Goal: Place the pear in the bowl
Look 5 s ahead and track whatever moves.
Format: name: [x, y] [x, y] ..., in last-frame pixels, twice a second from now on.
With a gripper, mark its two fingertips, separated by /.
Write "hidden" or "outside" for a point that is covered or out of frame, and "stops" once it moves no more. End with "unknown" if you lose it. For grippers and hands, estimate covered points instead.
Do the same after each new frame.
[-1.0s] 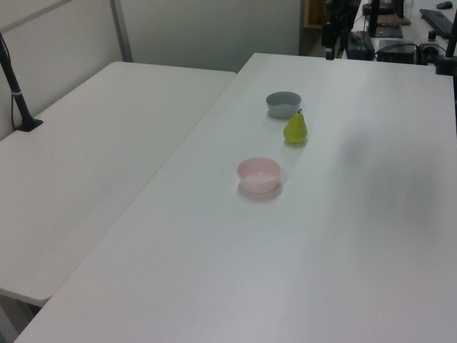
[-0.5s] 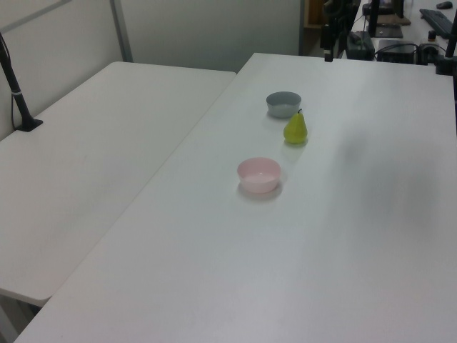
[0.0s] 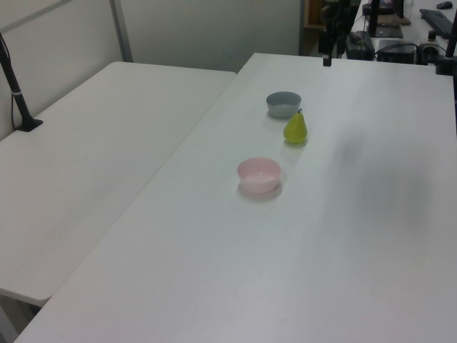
green pear: [296, 130] [296, 130] [296, 130] [296, 130] [295, 123] [287, 104] [269, 124] [261, 155] [259, 172] stops
gripper: [340, 55]/[327, 67] [317, 82]/[306, 96] [301, 111]/[292, 127] [299, 123]/[292, 140] [300, 124]/[293, 138] [294, 92]/[286, 105] [273, 118]/[265, 133] [267, 154]/[260, 172] [262, 166]/[255, 184] [261, 157]/[251, 178] [285, 110]/[273, 126]

